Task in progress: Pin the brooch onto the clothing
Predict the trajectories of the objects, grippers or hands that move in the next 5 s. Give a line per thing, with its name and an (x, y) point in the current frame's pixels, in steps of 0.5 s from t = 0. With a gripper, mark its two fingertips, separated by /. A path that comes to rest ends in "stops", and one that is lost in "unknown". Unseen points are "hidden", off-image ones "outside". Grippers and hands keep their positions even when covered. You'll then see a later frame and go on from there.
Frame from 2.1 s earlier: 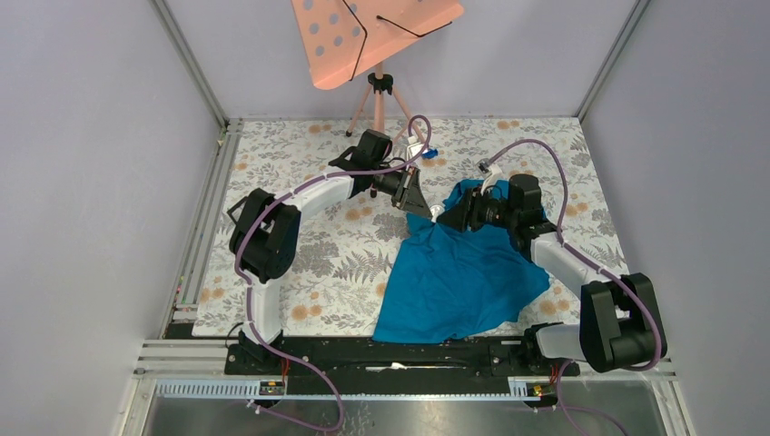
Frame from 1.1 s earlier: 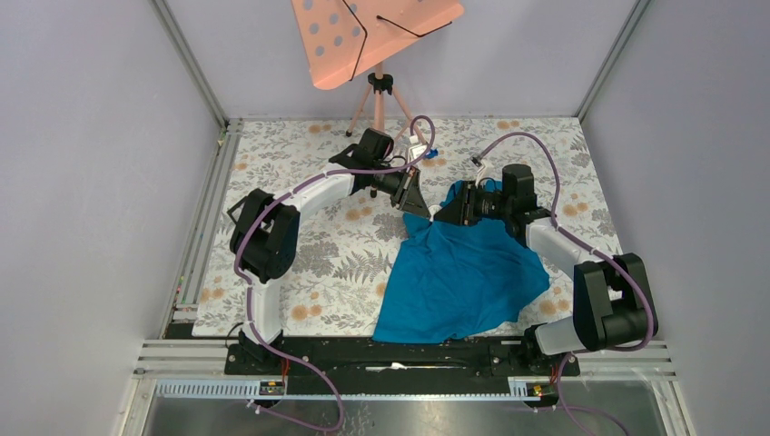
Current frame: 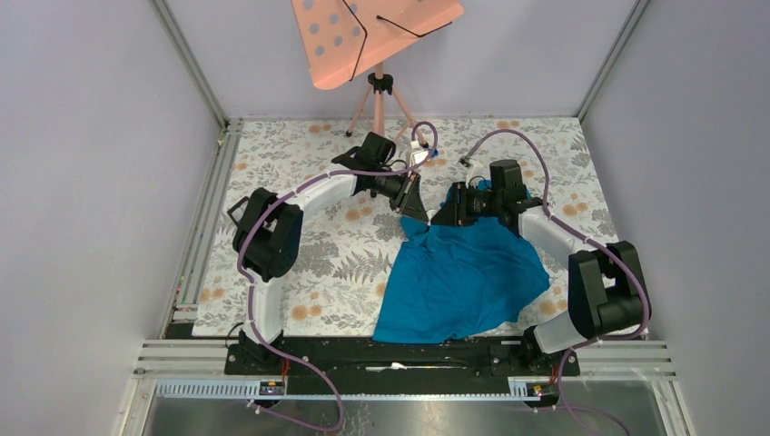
round brooch: (432, 214) (432, 214) (434, 213) (434, 213) (433, 215) (433, 216) (434, 217) (441, 223) (469, 247) (479, 255) (479, 255)
robot's left gripper: (430, 221)/(430, 221) (429, 220)/(429, 220) (432, 217)/(432, 218) (420, 205)/(433, 217) (393, 192)/(417, 195) (408, 193)/(431, 188) (387, 224)/(412, 219) (403, 225)/(423, 221) (419, 224)/(438, 220) (430, 215)/(444, 214) (425, 220)/(440, 221)
robot's right gripper: (432, 220)/(436, 220) (433, 219)/(436, 219) (437, 217)/(445, 217) (462, 204)/(487, 202) (511, 203)/(540, 214) (520, 194)/(546, 202) (529, 208)/(549, 215) (549, 207)/(549, 207) (588, 193)/(588, 193) stops

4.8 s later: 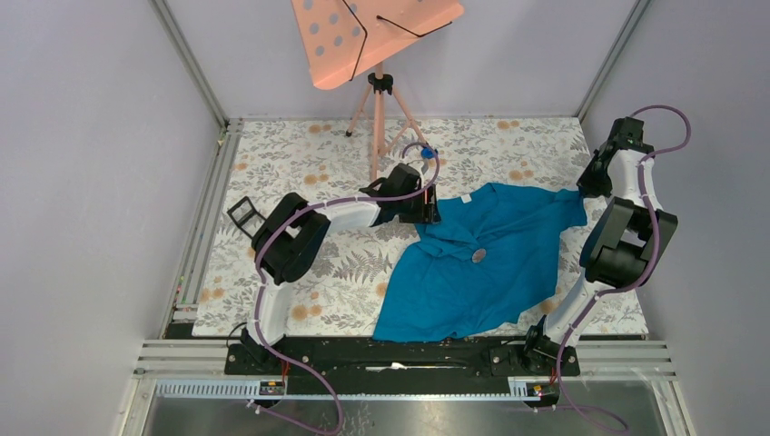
blue T-shirt: (478, 261) (477, 261) (472, 240) stops
round brooch: (479, 255) (478, 253) (443, 199) stops
robot's left gripper: (423, 219)/(440, 220) (434, 219)/(434, 219) (419, 148)/(419, 148) (408, 159)/(408, 159) (397, 138)/(421, 145) (402, 145)/(430, 156) (396, 194)/(425, 204) (368, 215)/(398, 223) (349, 215)/(380, 221) (336, 217)/(368, 222) (325, 222)/(357, 231)
robot's right gripper: (583, 195)/(583, 195) (581, 194)/(581, 194) (584, 182)/(584, 182) (580, 184)/(580, 184) (577, 175)/(590, 183) (566, 179)/(592, 196) (537, 241)/(557, 260) (530, 266)/(544, 280) (523, 281)/(533, 290) (526, 291)/(529, 293) (526, 287)/(526, 287)

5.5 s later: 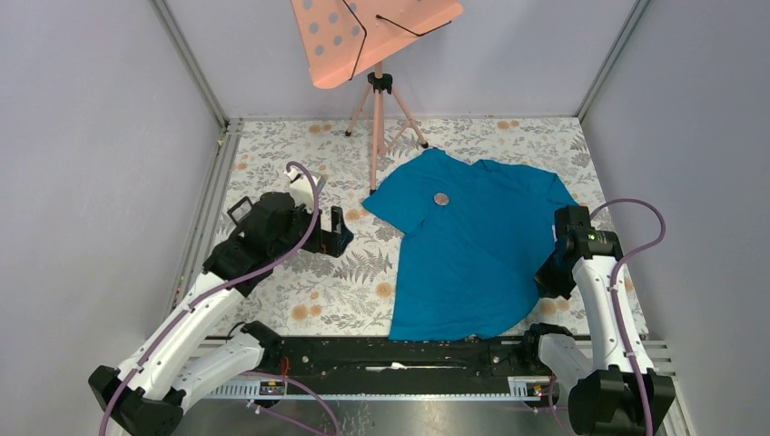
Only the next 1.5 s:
robot's left gripper: (320, 224)/(352, 234) (313, 224)/(346, 232) (279, 213)/(316, 213) (246, 211)/(285, 206)
robot's right gripper: (542, 294)/(542, 294) (531, 286)/(559, 306) (534, 240)/(567, 257) (538, 220)/(574, 229)

